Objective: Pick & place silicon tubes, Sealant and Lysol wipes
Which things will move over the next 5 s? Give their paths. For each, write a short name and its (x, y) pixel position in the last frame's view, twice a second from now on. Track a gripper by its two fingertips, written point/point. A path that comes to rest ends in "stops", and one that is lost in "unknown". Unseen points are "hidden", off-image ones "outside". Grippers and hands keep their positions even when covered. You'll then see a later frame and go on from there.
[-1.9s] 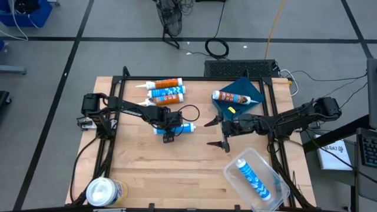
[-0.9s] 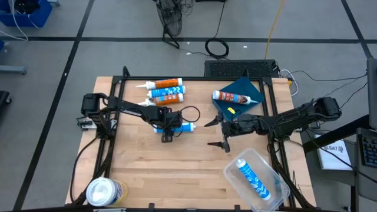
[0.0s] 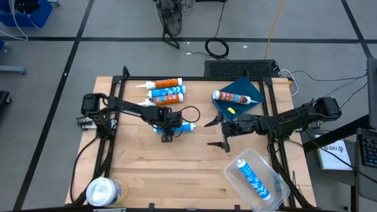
blue sealant tube: (174, 128) (179, 127) (182, 126) (182, 125) (183, 124) (183, 124) (183, 123) (183, 123) (183, 123) (185, 123) (194, 127)
robot's left gripper: (172, 123)/(172, 131) (175, 117)/(175, 125) (184, 123)/(181, 133) (184, 122)/(181, 132) (184, 120)/(182, 129) (184, 120)/(181, 130) (184, 120)/(181, 129) (184, 119)/(182, 129) (184, 119)/(182, 129) (184, 118)/(182, 128) (183, 114)/(181, 129)
robot's right gripper: (206, 143)/(203, 126) (203, 131)/(205, 116) (203, 127)/(207, 111) (199, 127)/(201, 111) (188, 131)/(189, 114) (185, 136)/(183, 118) (182, 131)/(181, 113) (177, 130)/(176, 113) (177, 129)/(176, 116) (177, 127)/(176, 118) (177, 126)/(176, 117)

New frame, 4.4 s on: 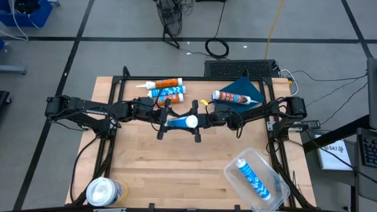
blue sealant tube: (183, 122) (192, 127) (202, 131) (213, 138) (226, 153) (238, 166) (245, 170) (246, 175) (247, 181) (245, 184) (243, 186)
robot's left gripper: (184, 118)/(182, 128) (184, 115)/(182, 128) (172, 103)/(172, 120) stops
robot's right gripper: (177, 127)/(176, 118) (177, 126)/(176, 117) (182, 130)/(181, 120) (210, 139)/(208, 130) (221, 154)/(222, 145) (233, 167)/(236, 159) (239, 173)/(244, 167) (239, 181)/(243, 176) (241, 183)/(245, 178) (240, 185)/(244, 180) (238, 187)/(245, 181)

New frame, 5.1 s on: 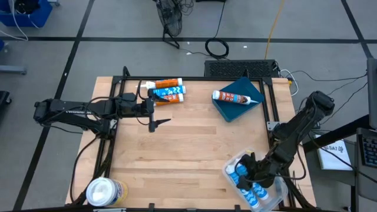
orange silicone tube with nozzle: (163, 100) (163, 100) (163, 100) (163, 100) (163, 100) (163, 100) (163, 100) (163, 100) (163, 101) (164, 105) (166, 109)
robot's left gripper: (171, 101)/(172, 119) (171, 101)/(172, 119) (171, 101)/(172, 119) (171, 101)/(172, 119) (172, 96)/(173, 114) (172, 96)/(173, 113) (159, 86)/(168, 99) (148, 81)/(161, 89) (158, 95)/(166, 105) (161, 99)/(166, 110) (161, 109)/(166, 120)
robot's right gripper: (237, 188)/(245, 182) (238, 184)/(243, 177) (233, 161)/(233, 149) (221, 127)/(228, 115) (215, 127)/(217, 114) (214, 125)/(216, 111) stops

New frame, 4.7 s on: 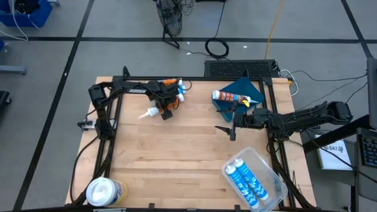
orange silicone tube with nozzle: (164, 107) (167, 111) (171, 115) (177, 117) (183, 115) (186, 115) (186, 117) (186, 117) (186, 117) (196, 107) (218, 98)
robot's left gripper: (161, 105)/(166, 116) (161, 111)/(166, 122) (165, 116)/(168, 122) (170, 116)/(171, 123) (180, 111)/(180, 120) (181, 112)/(181, 120) (181, 113)/(181, 121) (181, 113)/(181, 121) (181, 114)/(181, 122) (177, 109)/(177, 124) (173, 109)/(173, 121)
robot's right gripper: (214, 124)/(215, 111) (214, 124)/(215, 111) (214, 125)/(215, 111) (214, 124)/(215, 111) (213, 122)/(215, 109) (205, 119)/(208, 106) (195, 121)/(197, 107) (192, 120)/(194, 108) (192, 121)/(193, 112) (199, 108)/(202, 99) (225, 97)/(231, 90)

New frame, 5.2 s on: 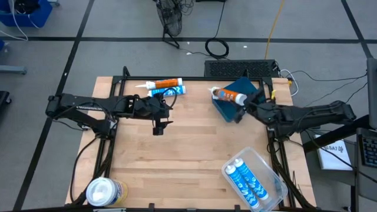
orange silicone tube with nozzle: (229, 95) (232, 102) (230, 102) hidden hidden hidden hidden hidden (236, 100) stops
robot's left gripper: (173, 109)/(174, 121) (173, 109)/(173, 121) (173, 109)/(173, 121) (173, 109)/(173, 121) (173, 109)/(173, 121) (173, 109)/(173, 121) (173, 109)/(173, 121) (173, 109)/(173, 121) (173, 109)/(173, 121) (169, 109)/(171, 120) (157, 91)/(163, 99)
robot's right gripper: (231, 98)/(237, 91) (234, 102)/(240, 97) (233, 104)/(238, 97) (244, 99)/(250, 91) (242, 104)/(248, 97) (239, 99)/(244, 93) (238, 99)/(243, 93) (236, 104)/(244, 95) (225, 109)/(234, 99) (199, 127)/(201, 113) (201, 134)/(199, 119)

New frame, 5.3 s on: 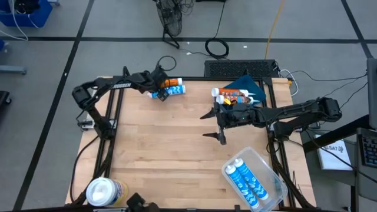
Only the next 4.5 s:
blue sealant tube: (167, 92) (174, 101) (179, 107) (182, 111) (183, 116) (182, 118) (182, 119) (183, 121) (184, 127) (185, 132)
robot's left gripper: (156, 86)/(162, 92) (163, 104)/(166, 111) (166, 112)/(168, 119) (169, 111)/(170, 119) (170, 113)/(170, 122) (169, 114)/(170, 123) (170, 115)/(171, 124) (172, 117)/(172, 126) (175, 118)/(174, 133) (171, 121)/(168, 131)
robot's right gripper: (201, 134)/(199, 119) (201, 134)/(199, 119) (202, 134)/(200, 119) (204, 136)/(203, 122) (193, 128)/(194, 113) (192, 122)/(194, 107) (189, 126)/(188, 113) (189, 122)/(189, 115) (191, 125)/(191, 117) (194, 134)/(194, 125)

